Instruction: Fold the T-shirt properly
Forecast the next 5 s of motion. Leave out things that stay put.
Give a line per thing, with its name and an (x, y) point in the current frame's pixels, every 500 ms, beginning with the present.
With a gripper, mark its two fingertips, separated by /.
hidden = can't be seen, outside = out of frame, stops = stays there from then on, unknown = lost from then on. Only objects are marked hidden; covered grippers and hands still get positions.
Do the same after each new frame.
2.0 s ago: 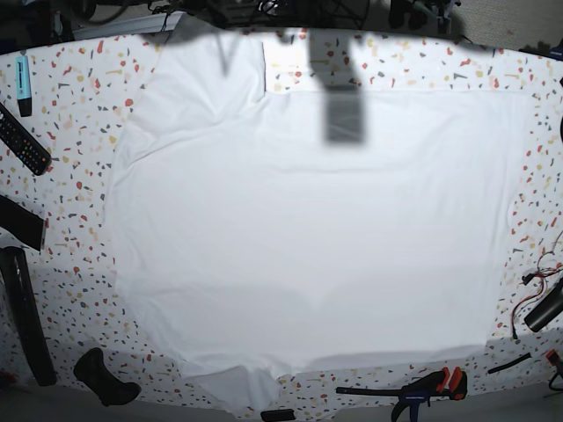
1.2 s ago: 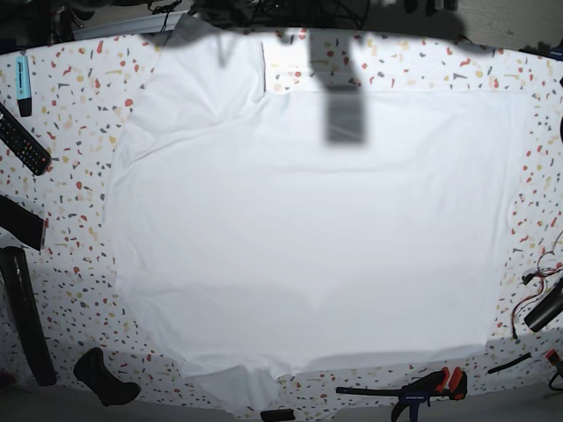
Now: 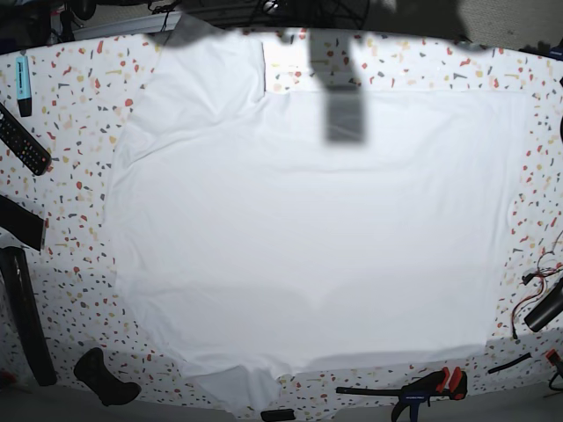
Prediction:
robot's left gripper: outside (438, 11)/(415, 0) (442, 11)/(419, 0) (442, 11)/outside (444, 28)/(422, 15) (451, 68)/(428, 54) (505, 109)/(492, 91) (502, 90)/(492, 72) (510, 95)/(500, 78) (505, 105)/(495, 88) (489, 93)/(489, 92)
robot's right gripper: outside outside/(189, 19) (212, 5)/(208, 25) (192, 27)/(189, 36) (197, 19)/(196, 20) stops

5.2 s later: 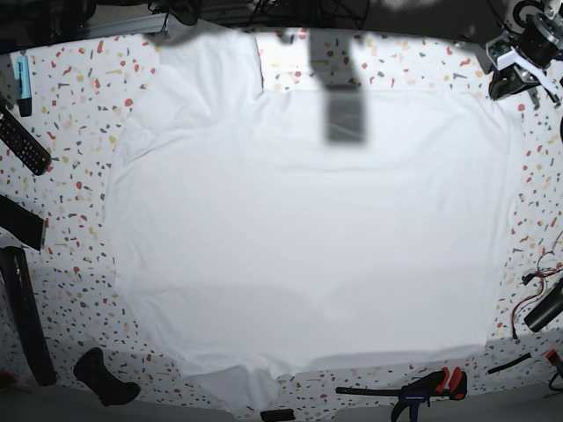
white T-shirt: (304, 223) (304, 223) (304, 223) (304, 223) (304, 224) (304, 229) (304, 246) (304, 257) (304, 261) (304, 265) (304, 269)
robot's left gripper: (487, 92)/(487, 92) (489, 98)/(488, 97) (489, 98)/(488, 97) (489, 98)/(488, 97) (489, 98)/(488, 97) (490, 109)/(490, 108) (492, 148)/(491, 148) (504, 189)/(504, 189) (496, 210)/(495, 210) (501, 212)/(500, 212) (504, 222)/(503, 222)
robot's right gripper: (198, 16)/(198, 17) (199, 19)/(199, 20) (197, 20)/(196, 21) (192, 26)/(191, 27) (191, 27)/(191, 27) (190, 51)/(190, 52) (215, 120)/(214, 121) (243, 187)/(242, 188) (234, 240)/(233, 241) (204, 247)/(202, 248) (208, 300)/(206, 302)

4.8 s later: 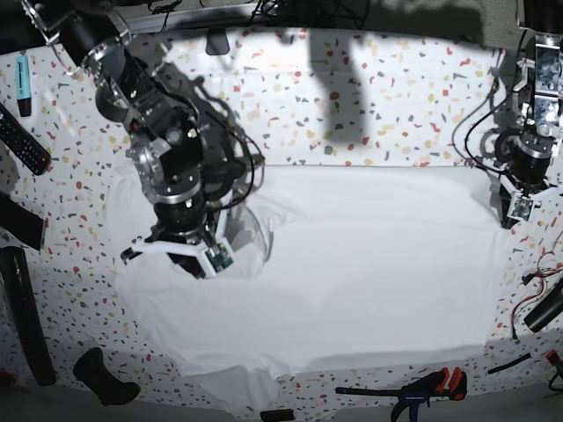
white T-shirt: (304, 267) (305, 271) (306, 275) (306, 279) stops
robot's left gripper: (503, 227)/(502, 226) (505, 217)/(505, 217) (510, 239)/(510, 239) (511, 246)/(510, 246) (512, 259)/(511, 259) (509, 264)/(508, 264) (509, 265)/(508, 265) (509, 267)/(508, 267) (516, 268)/(505, 265) (523, 278)/(508, 278) (506, 246)/(492, 249)
robot's right gripper: (207, 277)/(205, 278) (222, 310)/(220, 311) (243, 326)/(242, 327) (228, 348)/(227, 349) (211, 344)/(209, 344) (209, 343)/(207, 344) (227, 353)/(200, 365) (222, 337)/(194, 348) (221, 335)/(194, 345) (239, 327)/(212, 337) (246, 309)/(219, 320)

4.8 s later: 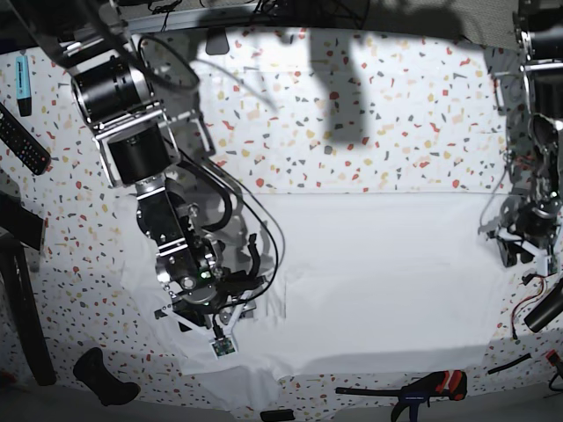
white T-shirt: (306, 283) (306, 282) (306, 281) (305, 280) (304, 276) (304, 276) (304, 276) (304, 267) (304, 258) (304, 251) (304, 251)
robot's left gripper: (518, 266)/(503, 268) (500, 258)/(486, 261) (484, 255)/(470, 257) (480, 234)/(466, 235) (480, 200)/(466, 198) (490, 286)/(474, 283) (457, 250)/(443, 245) (452, 223)/(440, 219) (450, 194)/(438, 190) (441, 172)/(429, 167) (441, 173)/(429, 168)
robot's right gripper: (241, 325)/(214, 334) (252, 293)/(226, 303) (253, 262)/(229, 272) (256, 226)/(232, 237) (253, 193)/(229, 206) (249, 193)/(225, 206) (249, 193)/(225, 206) (245, 191)/(221, 204) (248, 165)/(224, 179) (251, 156)/(226, 171) (198, 234)/(170, 242)

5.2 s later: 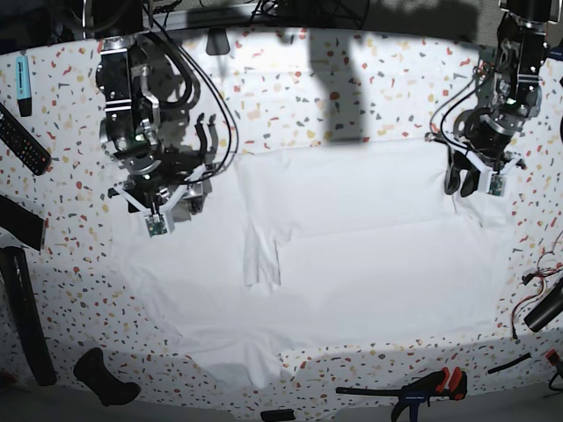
white T-shirt: (304, 251) (300, 241) (296, 217) (297, 190) (297, 176) (297, 166) stops
robot's left gripper: (441, 173)/(429, 168) (440, 171)/(428, 166) (431, 136)/(419, 129) (467, 111)/(454, 106) (468, 92)/(455, 86) (465, 87)/(453, 81) (470, 92)/(457, 85) (480, 113)/(466, 106) (492, 173)/(476, 166) (516, 300)/(498, 295) outside
robot's right gripper: (201, 213)/(174, 221) (204, 178)/(178, 187) (197, 135)/(171, 148) (195, 83)/(169, 97) (197, 59)/(171, 74) (197, 43)/(172, 59) (192, 48)/(165, 64) (190, 92)/(162, 108) (186, 158)/(156, 173) (189, 206)/(158, 219) (193, 263)/(159, 275)

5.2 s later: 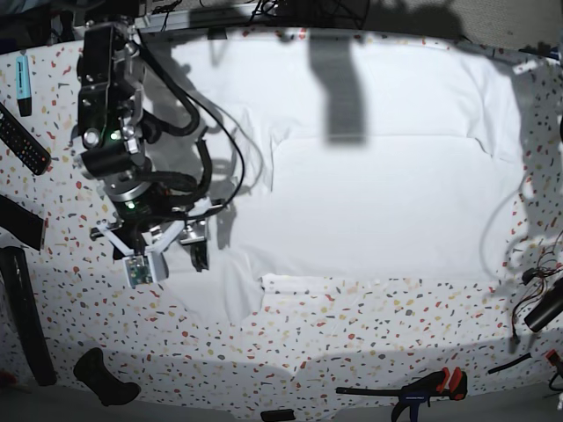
robot's left gripper: outside outside (551, 318)/(537, 324) (510, 257)/(496, 261) (504, 262)/(490, 267) (476, 270)/(462, 274) (478, 272)/(477, 273) (478, 269)/(477, 270) stops
robot's right gripper: (208, 276)/(174, 287) (228, 264)/(194, 277) (231, 246)/(199, 261) (242, 238)/(211, 254) (242, 238)/(211, 254) (242, 237)/(211, 253) (219, 270)/(186, 282) (186, 291)/(158, 298) (152, 266)/(129, 271) (161, 275)/(139, 280) (161, 279)/(144, 284)

